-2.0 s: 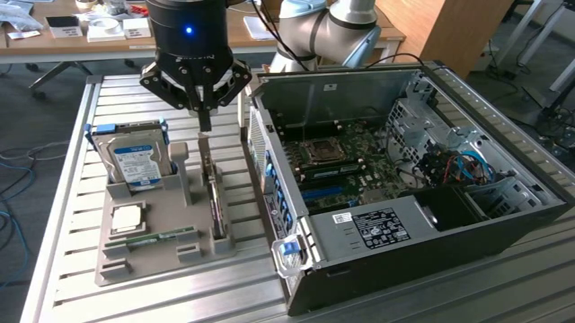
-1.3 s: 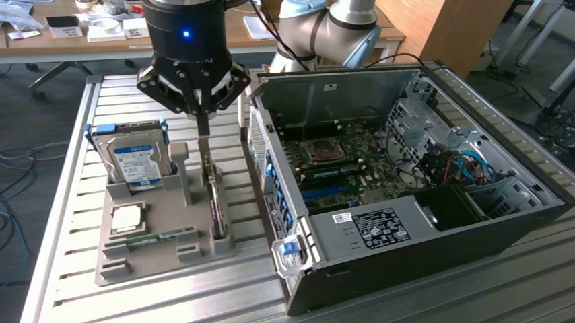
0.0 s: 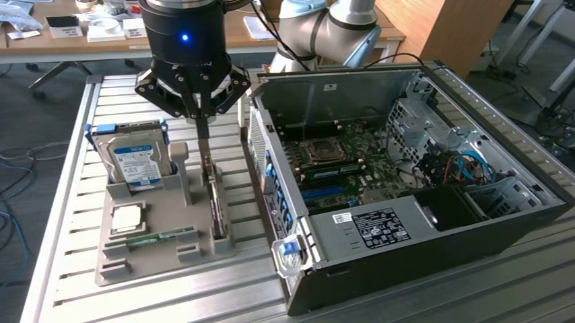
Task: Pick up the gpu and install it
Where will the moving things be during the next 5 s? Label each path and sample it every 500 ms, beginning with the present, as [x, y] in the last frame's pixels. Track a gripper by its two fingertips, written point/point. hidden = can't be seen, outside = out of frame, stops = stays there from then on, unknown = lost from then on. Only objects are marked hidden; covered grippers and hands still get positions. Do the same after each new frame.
gripper: [204, 135]/[203, 135] [204, 135]/[203, 135] [211, 135]/[196, 136] [216, 134]/[191, 136] stops

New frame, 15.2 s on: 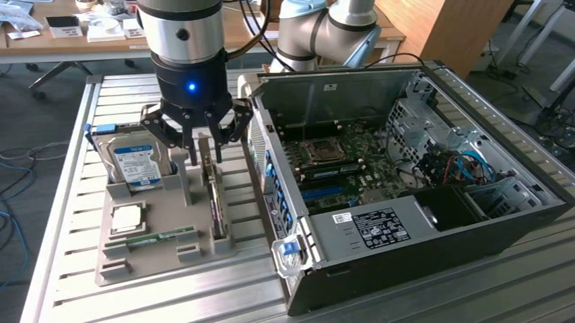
gripper: [218, 159]/[196, 161] [218, 160]/[196, 163] [218, 161]/[196, 163] [218, 161]/[196, 163] [218, 163]/[197, 165] [219, 164]/[197, 167] [219, 166]/[197, 168] [219, 167]/[198, 170] stops

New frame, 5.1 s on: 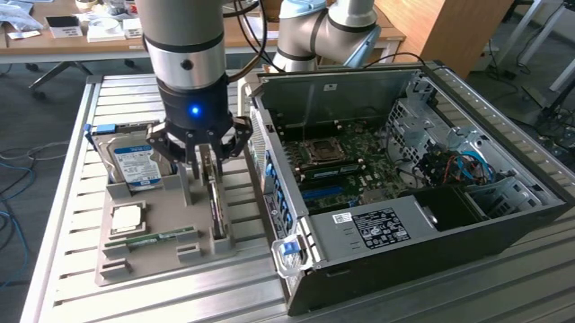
gripper: [220, 172]/[198, 174] [220, 174]/[199, 177] [220, 177]/[199, 179] [221, 178]/[199, 180] [221, 178]/[199, 180] [221, 178]/[199, 180] [221, 180]/[200, 183] [221, 184]/[200, 186] [221, 186]/[201, 189] stops

